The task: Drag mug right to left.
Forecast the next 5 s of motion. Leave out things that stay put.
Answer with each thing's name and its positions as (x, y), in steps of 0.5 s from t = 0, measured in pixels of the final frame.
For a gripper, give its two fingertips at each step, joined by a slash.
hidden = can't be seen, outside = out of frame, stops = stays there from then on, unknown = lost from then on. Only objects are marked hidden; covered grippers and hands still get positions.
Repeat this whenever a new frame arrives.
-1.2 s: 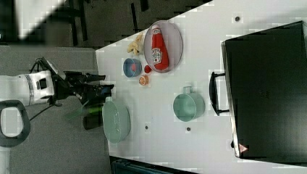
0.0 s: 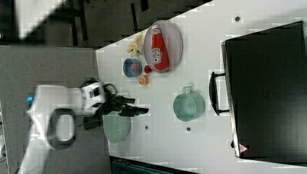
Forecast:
green mug: (189, 106) (189, 106) (189, 106) (188, 106) (188, 106) (185, 108) (177, 110) (167, 110) (160, 110) (153, 110) (148, 109)
black robot gripper: (135, 100)/(148, 111) (155, 106)/(164, 110) (170, 108)/(176, 109) (172, 108)/(178, 110) (173, 109)/(180, 110) (173, 110)/(179, 111) (165, 109)/(171, 111) (157, 108)/(163, 109) (149, 109)/(155, 109) (143, 109)/(148, 109) (139, 109)/(144, 109)

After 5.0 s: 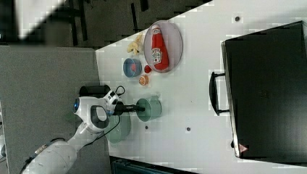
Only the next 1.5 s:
green mug: (149, 109) (143, 109) (139, 109) (138, 109)
black robot gripper: (139, 109)/(145, 109) (133, 108)/(139, 108) (128, 110)/(135, 111) (125, 115)/(132, 116)

